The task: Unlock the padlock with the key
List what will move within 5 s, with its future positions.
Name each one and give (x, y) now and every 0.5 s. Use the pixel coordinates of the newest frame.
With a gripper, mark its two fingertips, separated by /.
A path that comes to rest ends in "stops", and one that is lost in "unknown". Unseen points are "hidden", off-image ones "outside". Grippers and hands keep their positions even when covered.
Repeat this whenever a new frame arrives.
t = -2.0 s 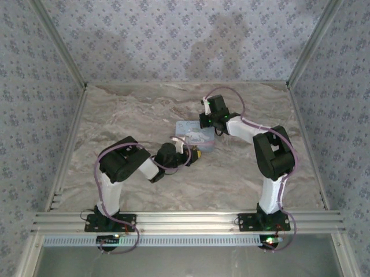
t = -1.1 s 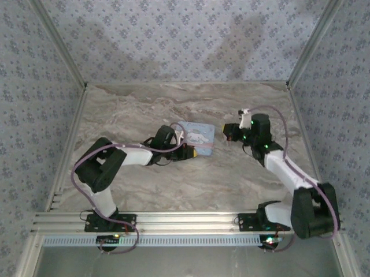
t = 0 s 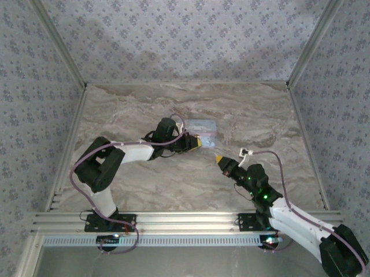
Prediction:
small padlock: (198, 143) (199, 141) (199, 138) (199, 137) (199, 137) (199, 136) (198, 135) (197, 133) (196, 132) stops
small silver key: (214, 154) (207, 139) (204, 140) (203, 144) (202, 143) (201, 142) (200, 141) (199, 139) (198, 137) stops
robot's left gripper: (199, 145)/(200, 144) (200, 143)/(200, 143) (200, 139)/(201, 138) (200, 138)/(201, 138) (200, 139)/(200, 138) (200, 138)/(201, 137) (199, 137)/(200, 136) (198, 135)/(199, 134) (197, 134)/(198, 133) stops
robot's right gripper: (218, 157)/(218, 158) (208, 142)/(208, 142) (207, 143)/(207, 143) (206, 147)/(206, 147) (205, 146)/(205, 146) (204, 144)/(204, 144) (203, 143)/(203, 143) (201, 141)/(201, 141) (200, 139)/(200, 140) stops

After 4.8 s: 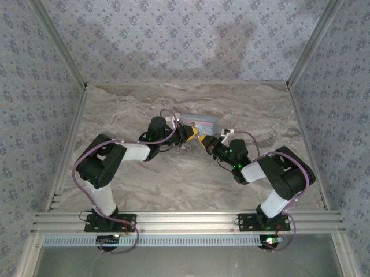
light blue tin box: (198, 127) (197, 126) (196, 125) (192, 122) (191, 122) (193, 122) (193, 123) (192, 122) (190, 122) (192, 126) (193, 128)
small padlock: (196, 131) (195, 130) (194, 129) (193, 126) (192, 126) (192, 126) (192, 127) (191, 127) (190, 126) (191, 130) (191, 132)
robot's left gripper: (197, 133)/(197, 132) (195, 131)/(196, 130) (197, 132)/(197, 131) (195, 129)/(195, 128) (193, 128)/(194, 127) (194, 130)/(195, 129) (194, 130)/(194, 129) (193, 130)/(194, 130) (191, 128)/(192, 127) (191, 134)/(192, 133) (193, 134)/(193, 134)
robot's right gripper: (200, 138)/(200, 138) (198, 135)/(198, 135) (200, 136)/(200, 137) (197, 132)/(197, 133) (196, 132)/(196, 132) (196, 134)/(197, 134) (196, 134)/(196, 134) (195, 134)/(195, 135) (193, 131)/(193, 132) (194, 139)/(194, 139) (194, 140)/(194, 140)

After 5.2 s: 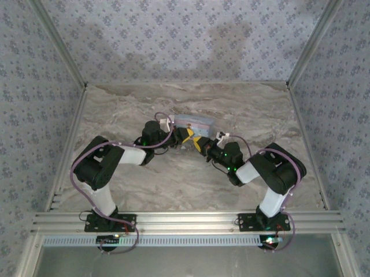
small silver key: (193, 137) (193, 141) (194, 147) (195, 146) (196, 141) (195, 140) (195, 140) (194, 140) (192, 137) stops
robot's right gripper: (194, 139)/(194, 140) (194, 140)/(194, 141) (196, 152)/(196, 153) (197, 149)/(197, 149) (198, 143)/(198, 143) (198, 143)/(198, 143) (197, 142)/(197, 142) (196, 142)/(196, 142) (193, 138)/(193, 138) (194, 138)/(194, 138) (193, 135)/(193, 135)

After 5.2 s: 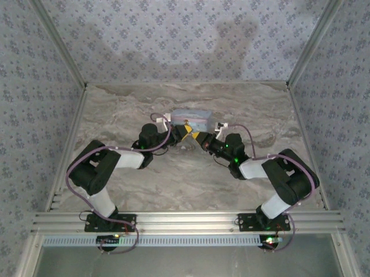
light blue tin box: (192, 122) (191, 120) (192, 120) (190, 119) (188, 119) (191, 122) (194, 125) (196, 126) (200, 130) (203, 133) (203, 134)
small padlock: (189, 128) (189, 127) (190, 127) (188, 124) (188, 124) (189, 127) (191, 130) (192, 131) (197, 136) (199, 139) (198, 139)
small silver key: (191, 133) (191, 132) (191, 132) (190, 129) (190, 129) (191, 132) (192, 135) (193, 137) (196, 142) (199, 146) (201, 147)
robot's left gripper: (191, 130)/(191, 129) (191, 129)/(191, 128) (192, 129)/(192, 128) (190, 126)/(191, 126) (189, 125)/(190, 124) (190, 129)/(191, 128) (193, 133)/(193, 132) (193, 132)/(194, 131) (199, 139)/(200, 139) stops
robot's right gripper: (193, 135)/(193, 135) (192, 134)/(193, 134) (193, 134)/(193, 134) (191, 131)/(191, 131) (190, 130)/(190, 130) (191, 134)/(191, 134) (192, 139)/(192, 139) (193, 138)/(193, 138) (195, 145)/(198, 147) (201, 148)/(205, 150) (203, 150)/(205, 151)

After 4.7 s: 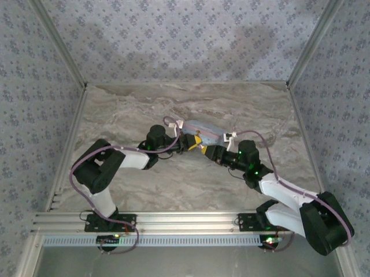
light blue tin box: (203, 134) (203, 133) (203, 132) (203, 132) (205, 133) (207, 135) (209, 135) (210, 138) stops
small padlock: (198, 140) (198, 139) (198, 138) (199, 139) (201, 142) (203, 145) (204, 147) (205, 149) stops
small silver key: (201, 147) (202, 147) (202, 145) (203, 145) (205, 148) (206, 150) (207, 151) (208, 155) (209, 159) (208, 158) hidden
robot's left gripper: (200, 141)/(200, 140) (200, 141)/(200, 140) (200, 140)/(200, 139) (201, 141)/(202, 140) (204, 147)/(205, 146) (205, 147)/(205, 147) (205, 148)/(206, 148) (206, 152)/(207, 151) (207, 156)/(208, 155) (207, 154)/(207, 153) (207, 152)/(207, 152)
robot's right gripper: (202, 150)/(205, 151) (202, 151)/(204, 152) (203, 150)/(204, 151) (205, 148)/(206, 149) (209, 151)/(211, 153) (209, 151)/(210, 152) (209, 151)/(209, 151) (208, 154)/(211, 157) (213, 161)/(218, 162) (207, 160)/(215, 159) (205, 161)/(213, 158)

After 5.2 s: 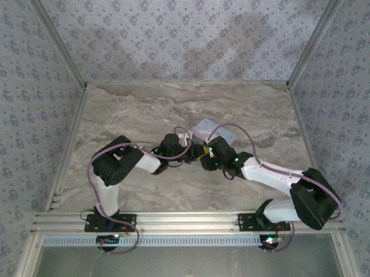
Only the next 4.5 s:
small silver key: hidden hidden hidden hidden (204, 163) (206, 163) (210, 158) hidden hidden hidden
robot's left gripper: (207, 152)/(208, 151) (208, 152)/(208, 151) (207, 154)/(208, 153) (206, 155)/(206, 155) (201, 162)/(203, 161) (197, 162)/(201, 160) (187, 155)/(194, 154) (178, 144)/(187, 143) (176, 142)/(185, 140) (176, 135)/(185, 133)
robot's right gripper: (204, 160)/(212, 157) (206, 158)/(211, 156) (208, 159)/(208, 159) (201, 163)/(209, 160) (206, 167)/(214, 165) (212, 158)/(221, 157) (211, 150)/(220, 149) (209, 160)/(218, 157) (209, 159)/(216, 157) (209, 159)/(210, 159)

